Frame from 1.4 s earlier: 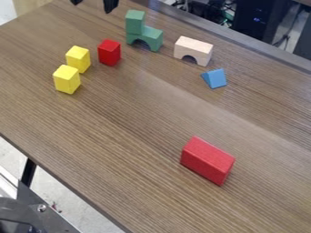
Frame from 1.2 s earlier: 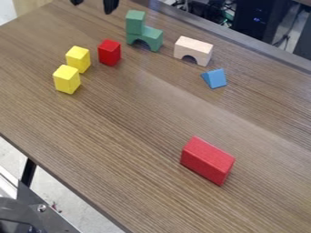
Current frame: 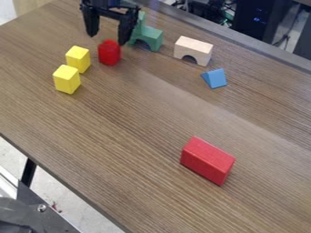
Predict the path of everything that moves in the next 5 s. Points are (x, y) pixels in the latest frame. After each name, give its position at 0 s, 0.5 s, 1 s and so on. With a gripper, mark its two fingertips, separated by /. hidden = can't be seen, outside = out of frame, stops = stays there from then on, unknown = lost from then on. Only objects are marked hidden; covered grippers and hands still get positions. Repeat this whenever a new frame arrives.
red cube: (109, 53) (108, 52) (101, 57) (99, 40) (102, 16) (135, 9) (162, 10) (165, 16) (158, 18) (155, 19) (153, 19)
yellow cube: (78, 59) (78, 59) (72, 62) stops
black robot gripper: (92, 36)/(121, 45) (93, 41)/(117, 50) (90, 49)/(109, 56) (90, 32)/(107, 41) (96, 7)/(109, 19) (130, 3)/(143, 11) (157, 3)/(169, 13) (161, 8)/(171, 20) (155, 12)/(163, 22) (153, 12)/(159, 23) (151, 12)/(156, 23)

